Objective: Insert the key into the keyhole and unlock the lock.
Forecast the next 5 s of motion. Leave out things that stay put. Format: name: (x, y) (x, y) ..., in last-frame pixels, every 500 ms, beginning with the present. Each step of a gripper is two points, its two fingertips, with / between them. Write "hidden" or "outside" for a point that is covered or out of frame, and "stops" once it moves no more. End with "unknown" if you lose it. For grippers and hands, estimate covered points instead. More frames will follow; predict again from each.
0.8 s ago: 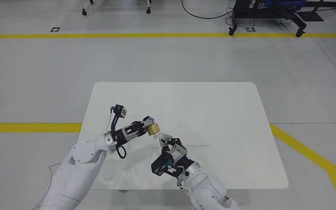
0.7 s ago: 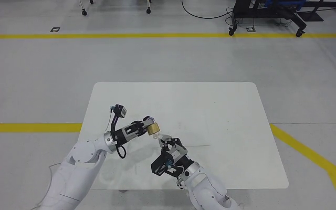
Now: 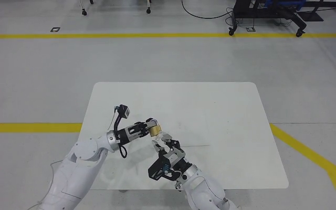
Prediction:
robot's right gripper: (152, 142)/(161, 132) (152, 142)/(159, 134) (153, 140)/(155, 137) (150, 145)/(158, 135) (154, 139)/(160, 132) (155, 138)/(159, 133) (157, 136)/(157, 135) (155, 139)/(160, 133) (152, 141)/(159, 133) (152, 140)/(156, 135) (155, 136)/(155, 136)

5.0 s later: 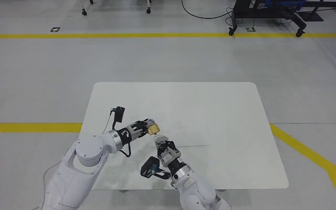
brass padlock: (153, 128) (152, 125) (152, 125) (150, 126) (149, 127) (150, 130) (154, 132) (159, 133) (164, 134) stops
small silver key: (156, 136) (158, 134) (157, 134) (155, 135) (153, 136) (154, 139) (156, 141) (159, 141) (163, 142) stops
robot's left gripper: (155, 122)/(155, 122) (154, 120)/(154, 119) (153, 119)/(153, 119) (152, 119)/(152, 119) (149, 117)/(150, 117) (149, 119)/(149, 118) (161, 132)/(161, 132) (167, 131)/(167, 131) (156, 122)/(166, 120) (130, 113)/(143, 112) (124, 115)/(147, 115)
robot's right gripper: (155, 136)/(155, 136) (157, 134)/(157, 134) (156, 137)/(157, 136) (156, 138)/(157, 137) (161, 134)/(164, 130) (156, 148)/(181, 121) (170, 144)/(195, 118) (187, 134)/(213, 115) (187, 134)/(214, 115) stops

